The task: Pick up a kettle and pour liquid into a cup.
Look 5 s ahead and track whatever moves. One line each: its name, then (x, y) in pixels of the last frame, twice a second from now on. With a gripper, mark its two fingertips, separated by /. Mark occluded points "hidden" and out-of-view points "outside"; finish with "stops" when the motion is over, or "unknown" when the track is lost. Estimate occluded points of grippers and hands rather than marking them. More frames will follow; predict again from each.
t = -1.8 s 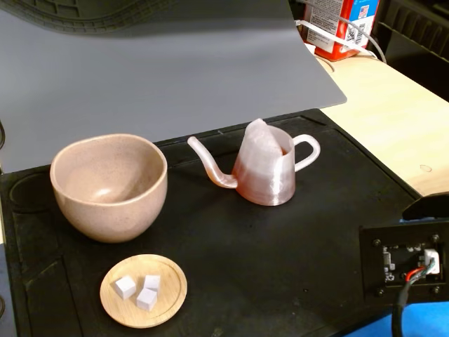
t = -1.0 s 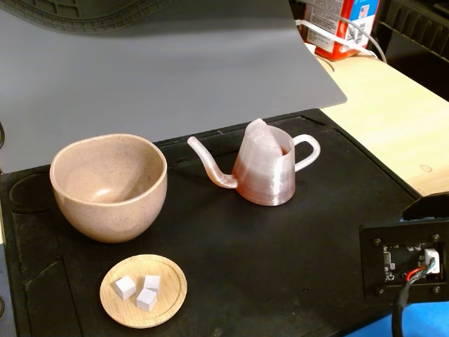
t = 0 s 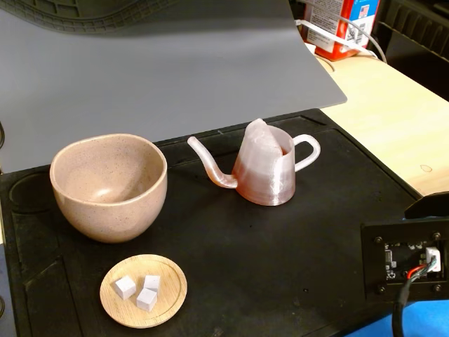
gripper: (405, 230)/(405, 229) (402, 231)/(402, 230) (376, 181)/(376, 180) (363, 131)/(364, 130) (360, 129)/(360, 128) (331, 131)/(347, 121) (291, 145)/(305, 134) (306, 137)/(325, 124) (304, 132)/(323, 120) (304, 127)/(324, 116) (304, 126)/(316, 119)

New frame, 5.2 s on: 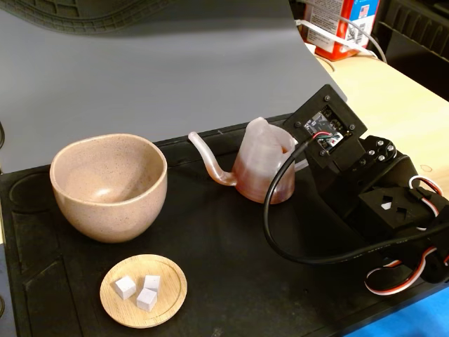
translucent pink kettle: (261, 162) (261, 162) (261, 162) (250, 142) (239, 105) (225, 117) (237, 100) (224, 110) (226, 111) (230, 97) (248, 78)
gripper: (307, 127)/(310, 125) (307, 127)/(310, 125) (307, 127)/(310, 125) (299, 107)/(302, 105) (289, 70)/(292, 68) (273, 75)/(276, 73) (280, 45)/(282, 42) (260, 50)/(262, 46) (261, 50)/(263, 46) (263, 49)/(265, 45) (299, 54)/(302, 52)

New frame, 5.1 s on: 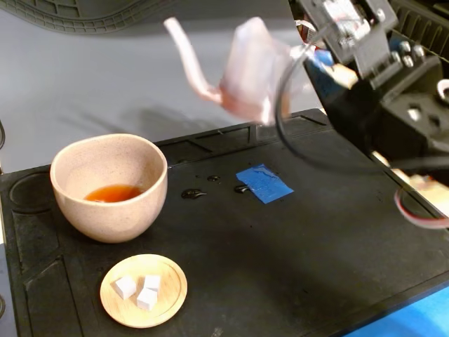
translucent pink kettle: (252, 74) (266, 107) (264, 150) (269, 150) (267, 158) stops
gripper: (310, 55)/(313, 53) (317, 79)/(320, 77) (309, 115)/(312, 113) (313, 113)/(316, 111) (311, 128)/(314, 127) (309, 129)/(321, 120) (302, 139)/(326, 121) (392, 42)/(392, 41) outside (432, 328)/(433, 328) (432, 329)/(433, 329)

